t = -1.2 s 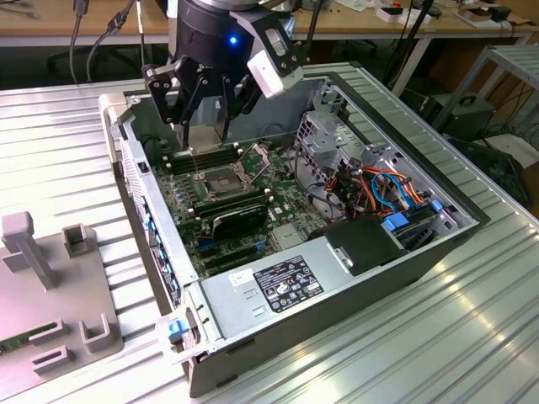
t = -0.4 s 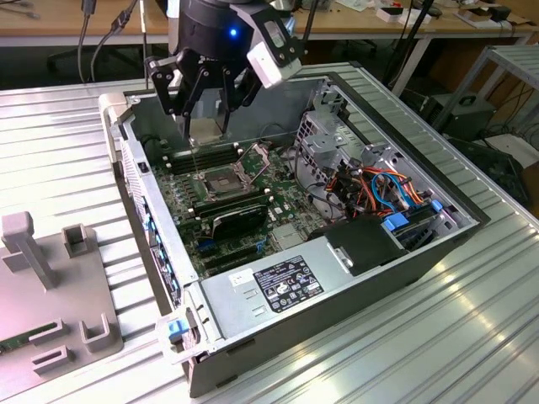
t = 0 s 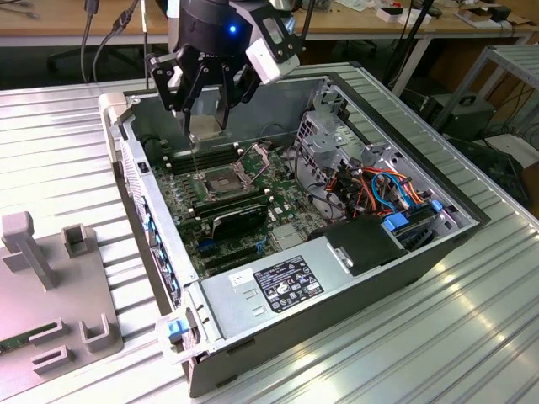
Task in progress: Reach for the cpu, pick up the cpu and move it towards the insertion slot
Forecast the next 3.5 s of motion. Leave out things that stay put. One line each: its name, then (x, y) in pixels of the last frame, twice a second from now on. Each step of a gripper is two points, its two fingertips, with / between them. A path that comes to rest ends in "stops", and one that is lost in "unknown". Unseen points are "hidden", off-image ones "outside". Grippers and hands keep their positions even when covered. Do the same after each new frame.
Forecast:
square silver CPU chip: (205, 127) (205, 123) (211, 118) (221, 114) (229, 113) (235, 114) stops
gripper: (218, 124)/(187, 129) (218, 121)/(187, 125) (223, 114)/(193, 117) (233, 111)/(205, 115) (241, 111)/(213, 114) (247, 111)/(219, 114) (248, 111)/(221, 114) (244, 109)/(217, 112)

